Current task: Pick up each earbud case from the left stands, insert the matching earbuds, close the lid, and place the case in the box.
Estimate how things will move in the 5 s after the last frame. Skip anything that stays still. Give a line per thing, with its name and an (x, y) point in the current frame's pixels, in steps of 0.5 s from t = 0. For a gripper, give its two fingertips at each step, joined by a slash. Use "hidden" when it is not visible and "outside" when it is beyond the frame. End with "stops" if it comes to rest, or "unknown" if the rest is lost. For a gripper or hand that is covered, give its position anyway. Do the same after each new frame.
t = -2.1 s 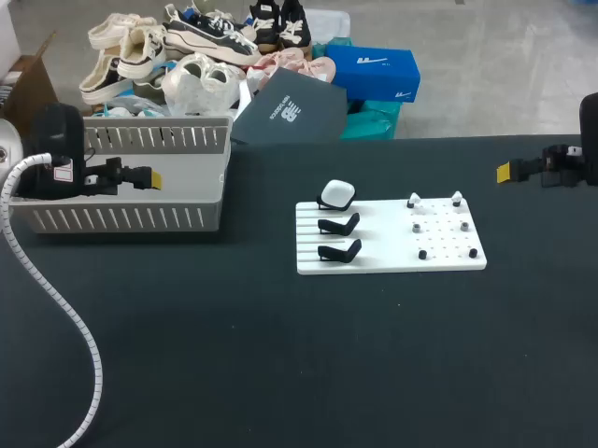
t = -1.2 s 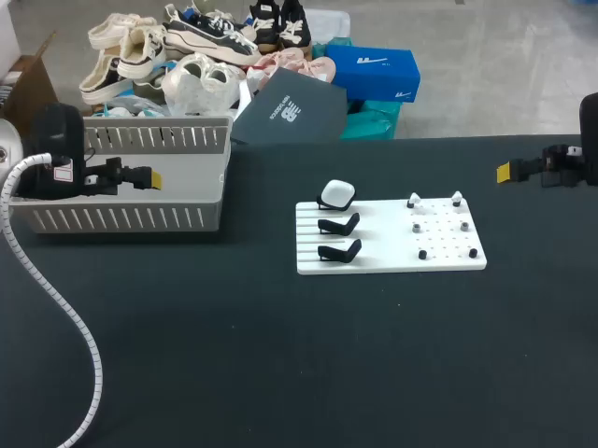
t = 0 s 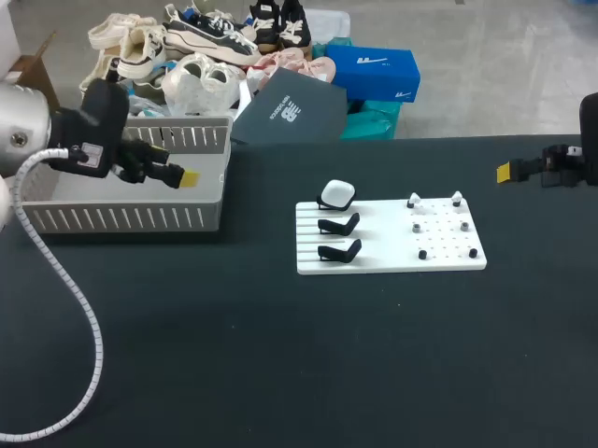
white earbud case: (337, 193) (337, 193) (337, 193) (337, 193) (337, 193) (337, 193) (337, 193) (337, 193) (337, 193) (332, 180) (325, 163)
robot's left gripper: (168, 159)/(195, 180) (208, 154)/(222, 186) (246, 153)/(252, 187) (278, 167)/(280, 198) (296, 175)/(297, 201) (313, 181)/(315, 203) (325, 185)/(327, 203) (329, 186)/(331, 203) (332, 188)/(334, 203) (334, 192)/(335, 201) (325, 165)/(325, 174)

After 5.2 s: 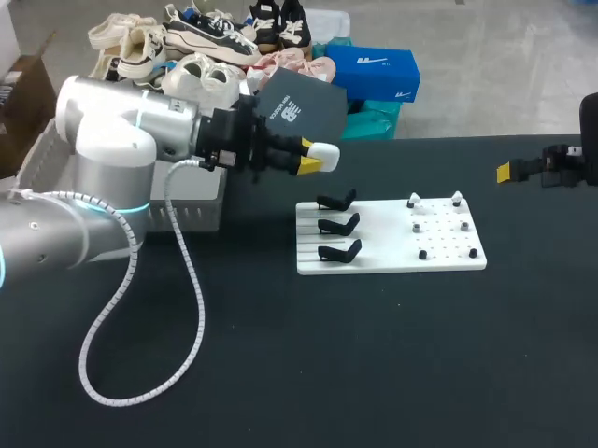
white earbud case: (322, 157) (323, 165) (324, 172) (324, 180) (324, 180) (339, 186) (347, 189) stops
robot's left gripper: (320, 155)/(320, 166) (321, 170)/(321, 181) (322, 177)/(323, 189) (320, 178)/(322, 190) (320, 178)/(322, 190) (336, 186)/(338, 197) (346, 188)/(347, 199) stops
robot's right gripper: (502, 177)/(542, 181) (502, 177)/(542, 181) (502, 177)/(542, 181) (502, 177)/(542, 181) (502, 177)/(542, 181) (498, 182)/(538, 184) (477, 196)/(514, 191) (430, 195)/(469, 188) (395, 201)/(434, 191) (372, 202)/(411, 190) (358, 201)/(397, 189)

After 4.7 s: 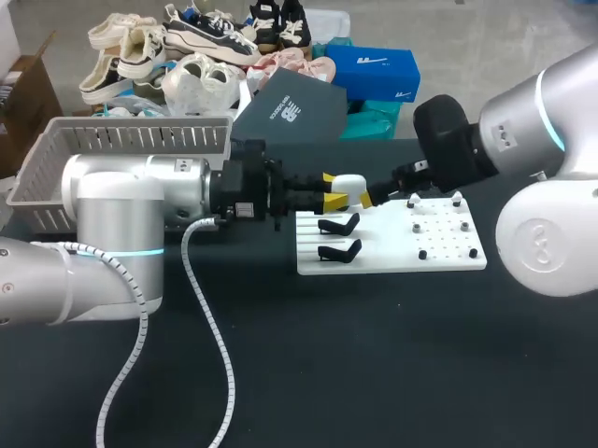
robot's right gripper: (366, 202)/(405, 189) (356, 200)/(395, 188) (355, 198)/(394, 187) (355, 197)/(394, 186) (354, 196)/(393, 184) (354, 181)/(393, 168) (390, 159)/(431, 141) (433, 185)/(477, 163) (446, 193)/(483, 175) (455, 205)/(480, 192) (449, 206)/(475, 192)

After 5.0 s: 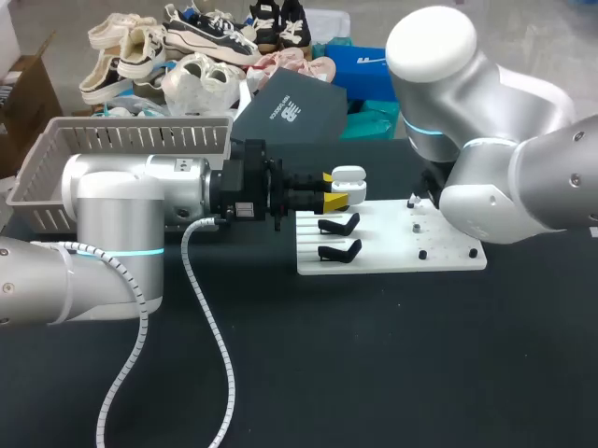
robot's right gripper: (449, 206)/(475, 192) (449, 203)/(470, 192) (453, 203)/(470, 194) (455, 203)/(466, 196) (457, 200)/(464, 196) (457, 178)/(464, 174) (440, 159)/(449, 154) (397, 165)/(406, 160) (367, 188)/(376, 183) (368, 185)/(377, 179) (367, 183)/(376, 178)

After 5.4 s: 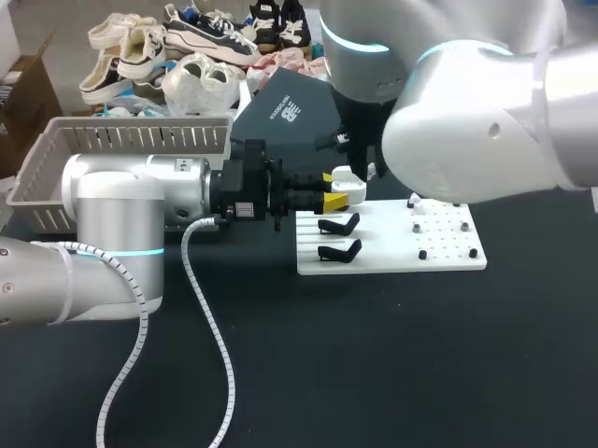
white earbud: (371, 172) (368, 176) (375, 168) (365, 173) (360, 174) (357, 175) (356, 175) (356, 176) (357, 179) stops
robot's right gripper: (369, 176)/(379, 173) (367, 181)/(377, 179) (373, 170)/(383, 169) (364, 173)/(374, 173) (358, 177)/(368, 176) (355, 177)/(365, 176) (355, 176)/(365, 175) (356, 178)/(366, 178) (351, 181)/(370, 180) (345, 169)/(368, 168) (383, 155)/(413, 156)

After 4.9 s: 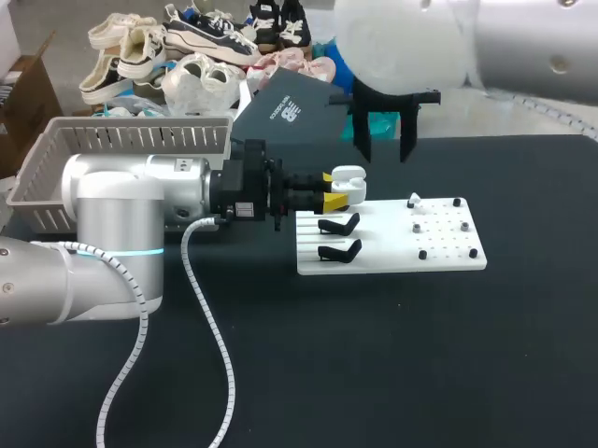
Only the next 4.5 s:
white earbud: (414, 199) (414, 199) (414, 199) (414, 199) (414, 199) (414, 199) (414, 199) (414, 199) (420, 186) (429, 161)
robot's right gripper: (374, 158)/(403, 159) (418, 158)/(450, 161) (420, 184)/(454, 190) (411, 195)/(444, 202) (411, 198)/(434, 205) (409, 198)/(430, 205) (409, 199)/(426, 204) (412, 200)/(419, 202) (417, 185)/(425, 188) (426, 162)/(434, 163)

